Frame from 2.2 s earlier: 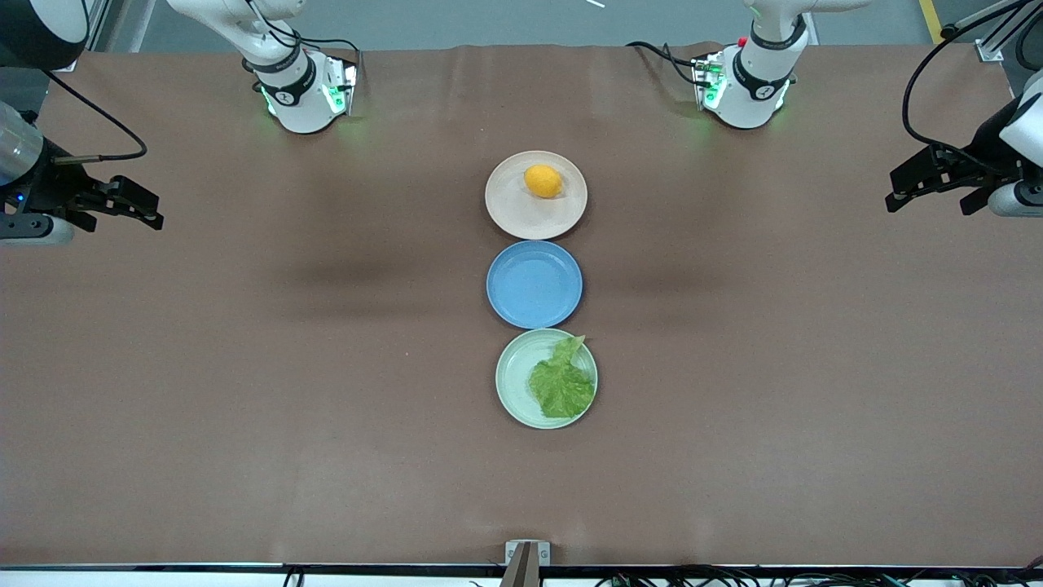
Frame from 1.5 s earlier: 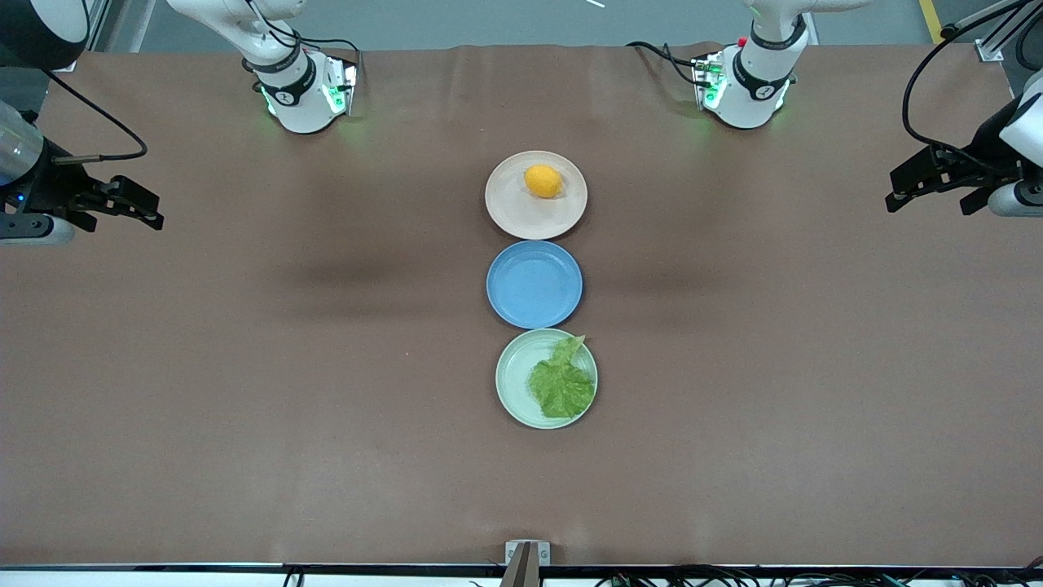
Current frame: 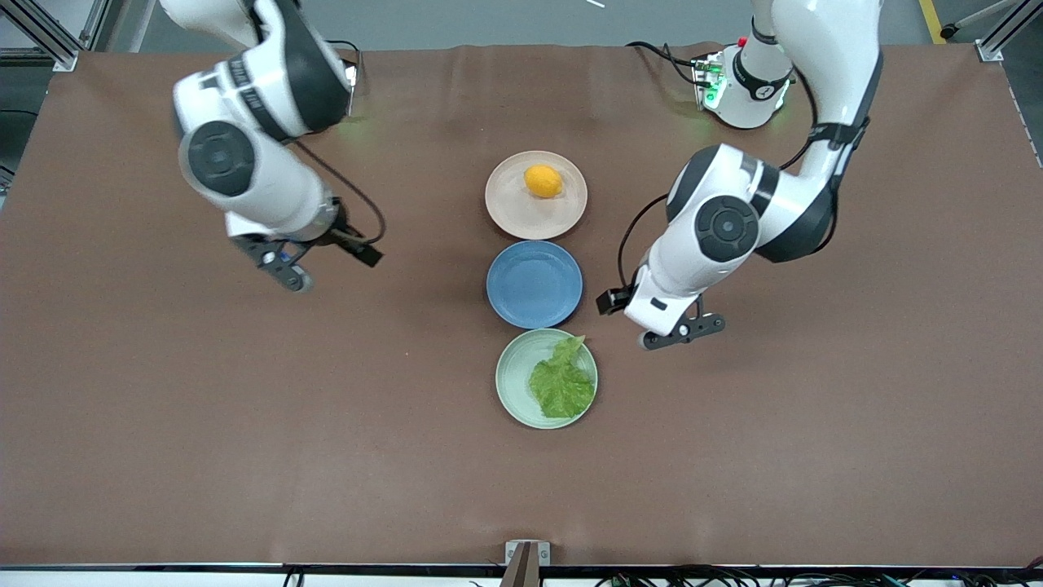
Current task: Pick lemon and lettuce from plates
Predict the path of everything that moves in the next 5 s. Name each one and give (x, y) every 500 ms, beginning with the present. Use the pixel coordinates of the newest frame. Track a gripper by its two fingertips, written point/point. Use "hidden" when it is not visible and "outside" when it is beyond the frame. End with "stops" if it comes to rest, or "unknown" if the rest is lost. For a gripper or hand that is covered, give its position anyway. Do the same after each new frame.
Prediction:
yellow lemon: (543, 181) (543, 181) (543, 181) (543, 181) (543, 181) (543, 181) (537, 184) (521, 193) (505, 203) stops
green lettuce leaf: (561, 382) (561, 382) (561, 382) (561, 382) (560, 383) (559, 385) (579, 379) (639, 356) (699, 333) (723, 317) (727, 316)
robot's left gripper: (608, 311)/(654, 299) (580, 369)/(617, 349) (557, 380)/(589, 358) (557, 385)/(583, 368) (557, 383)/(579, 368) (564, 379)/(570, 374) (562, 386)/(563, 385) (620, 384)/(621, 383) (704, 328)/(705, 328) (733, 308)/(735, 308) (737, 309)/(748, 309)
robot's right gripper: (336, 222)/(375, 254) (437, 193)/(454, 235) (497, 169)/(503, 209) (527, 168)/(529, 205) (534, 164)/(537, 200) (539, 162)/(542, 197) (542, 168)/(546, 199) (535, 178)/(545, 205) (512, 188)/(529, 215) (512, 188)/(529, 215) (492, 193)/(515, 218)

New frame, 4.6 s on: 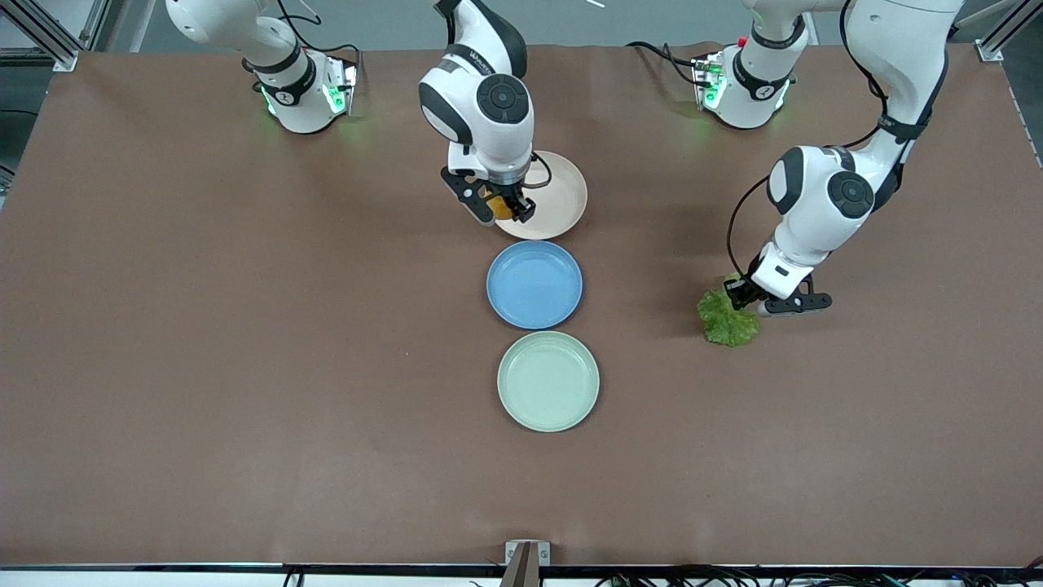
yellow lemon: (504, 204) (499, 206) (466, 227) (426, 251) (314, 304) (269, 322) (275, 323) (274, 315) stops
robot's left gripper: (736, 307)/(737, 307) (735, 310)/(751, 310) (756, 287)/(801, 287) (848, 225)/(905, 223) (917, 219)/(984, 215) (912, 230)/(978, 227) (913, 230)/(979, 227) (914, 230)/(980, 226) (905, 229)/(971, 227) (909, 229)/(975, 226) (913, 229)/(980, 226)
robot's right gripper: (512, 188)/(529, 215) (492, 193)/(515, 218) (461, 214)/(489, 237) (420, 241)/(453, 255) (297, 300)/(332, 298) (252, 328)/(283, 309) (261, 332)/(286, 308) (261, 323)/(287, 301) (255, 321)/(286, 298) (210, 311)/(251, 292) (125, 297)/(181, 286)

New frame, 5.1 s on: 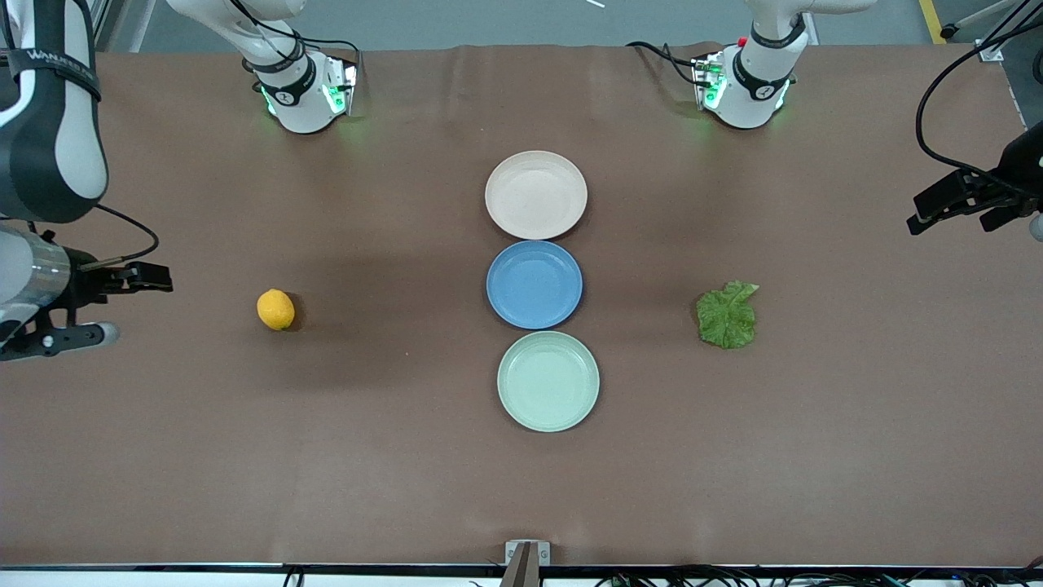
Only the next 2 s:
robot's right gripper: (108, 297)/(168, 286) (97, 296)/(157, 287) (90, 261)/(152, 252) (96, 237)/(156, 230) (91, 222)/(153, 216)

